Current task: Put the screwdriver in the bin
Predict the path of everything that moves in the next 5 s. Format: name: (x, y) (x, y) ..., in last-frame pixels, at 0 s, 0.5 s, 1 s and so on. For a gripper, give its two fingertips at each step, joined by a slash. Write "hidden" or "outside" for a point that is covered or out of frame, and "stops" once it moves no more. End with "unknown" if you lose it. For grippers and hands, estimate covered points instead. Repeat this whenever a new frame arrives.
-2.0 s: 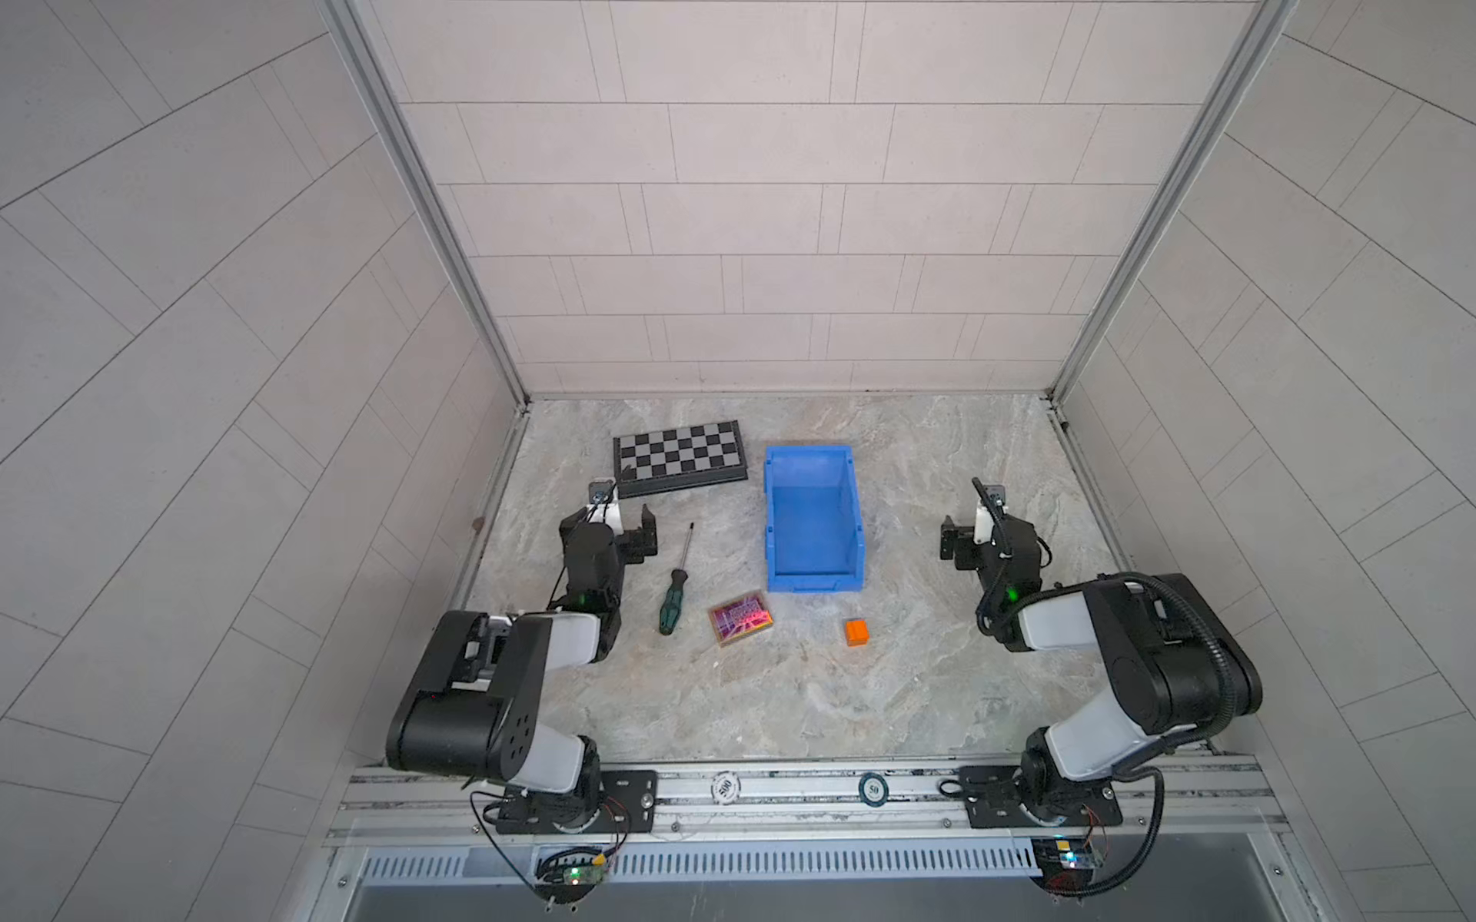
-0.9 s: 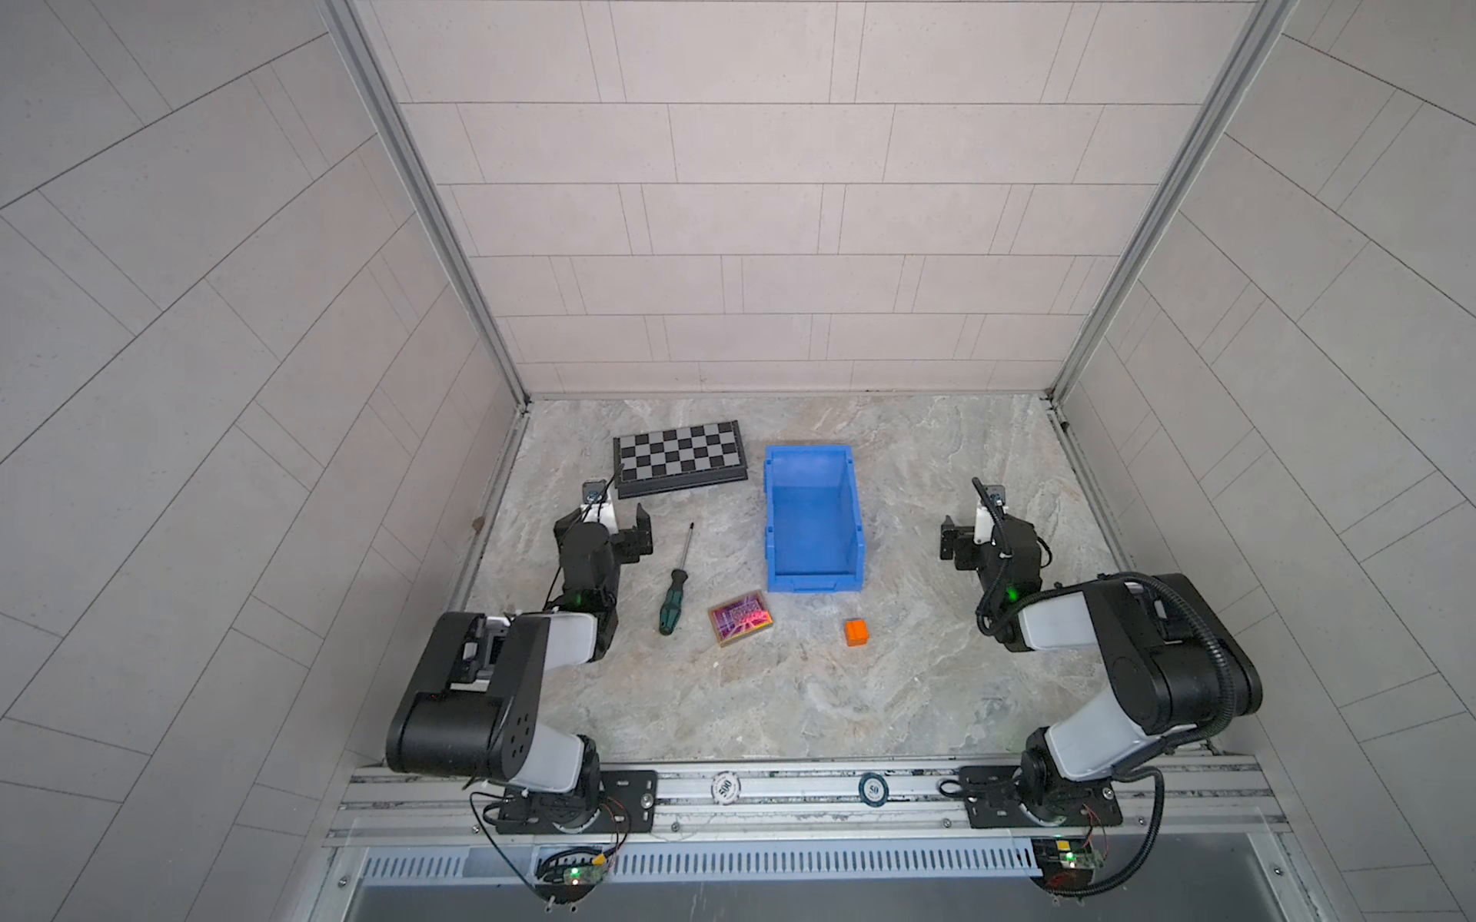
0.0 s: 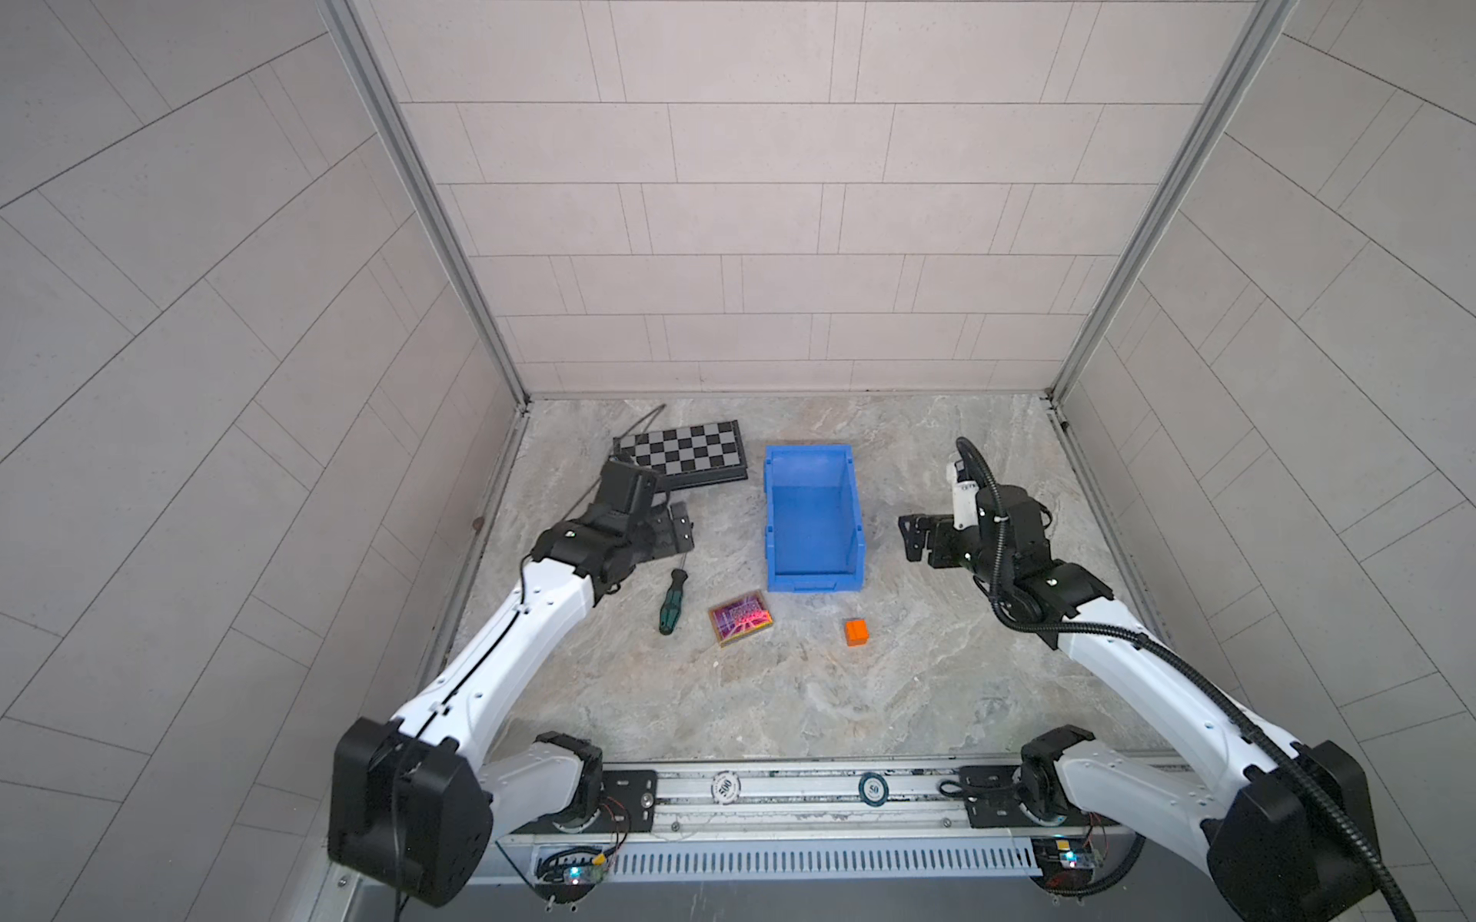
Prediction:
green-handled screwdriver: (676, 590) (676, 590) (676, 590) (676, 590) (678, 590) (682, 582) (687, 553) (772, 539) (819, 530) stops
left gripper: (639, 549)/(687, 542) (627, 609)/(690, 599) (638, 598)/(692, 595) (645, 601)/(696, 601) (650, 599)/(697, 599) (660, 592)/(694, 592) (668, 566)/(703, 564) (758, 547)/(791, 554) (807, 535)/(839, 546) stops
right gripper: (902, 521)/(911, 558) (904, 560)/(916, 597) (908, 560)/(920, 597) (911, 562)/(922, 599) (913, 562)/(925, 601) (914, 565)/(925, 604) (915, 565)/(927, 604) (935, 562)/(945, 602) (947, 562)/(957, 603) stops

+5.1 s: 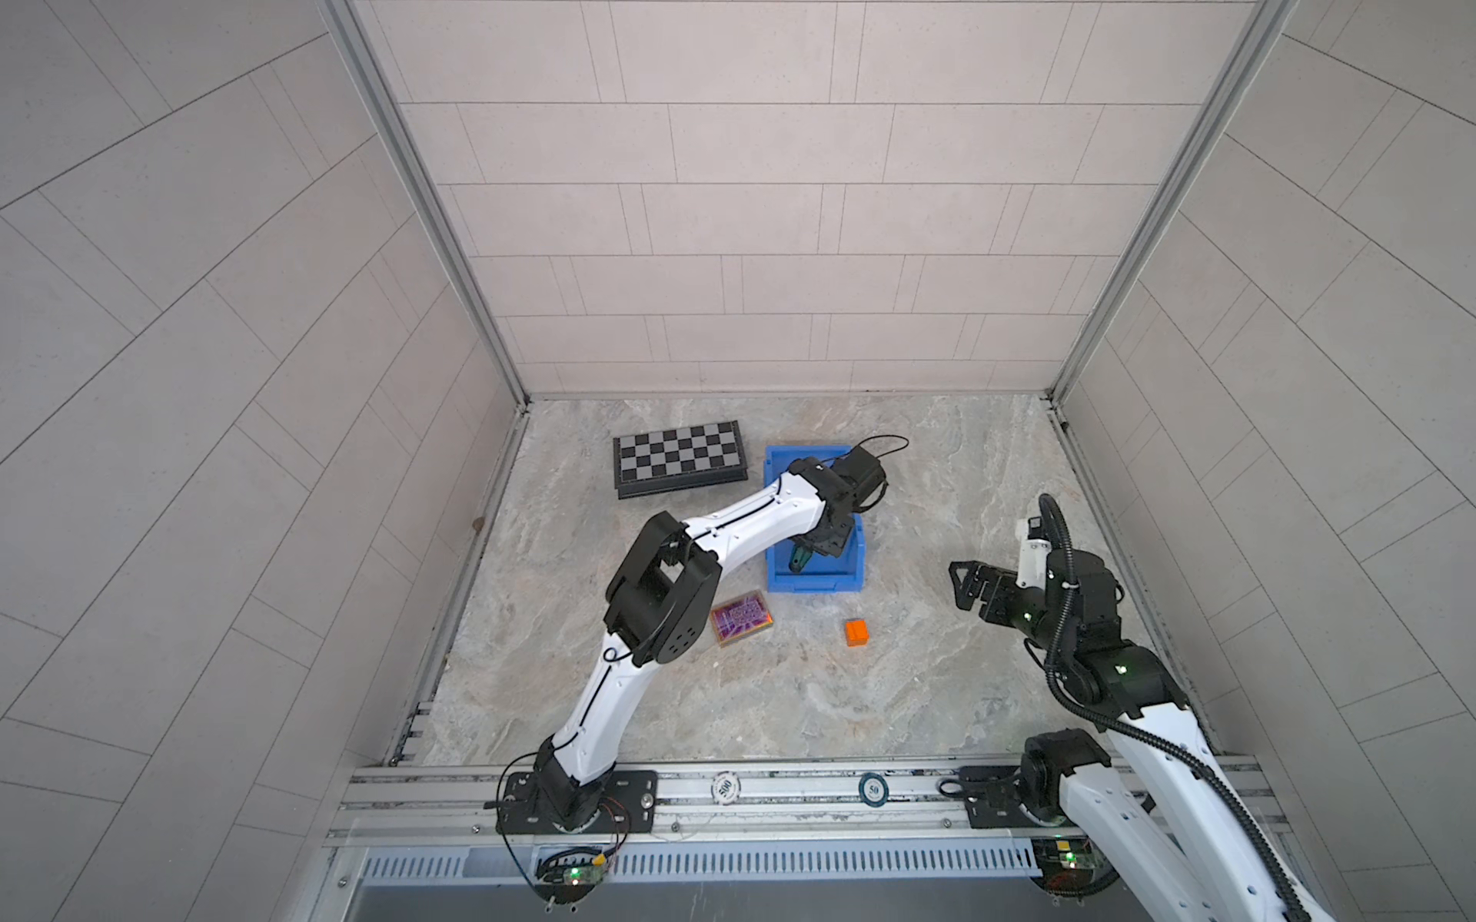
left gripper: (805, 542)/(835, 551) (800, 540)/(830, 550) (800, 544)/(831, 553) (798, 542)/(834, 551) (798, 529)/(839, 543) (802, 468)/(843, 478) (683, 465)/(742, 471) (548, 497)/(642, 486) (535, 527)/(620, 504) (546, 531)/(624, 509) (557, 527)/(636, 509)
right gripper: (950, 567)/(962, 606) (950, 567)/(962, 606) (950, 567)/(962, 606) (951, 567)/(962, 607) (952, 569)/(964, 610) (961, 553)/(970, 595) (955, 510)/(966, 553) (930, 488)/(943, 530) (946, 504)/(950, 543) (949, 528)/(951, 560) (942, 527)/(942, 559)

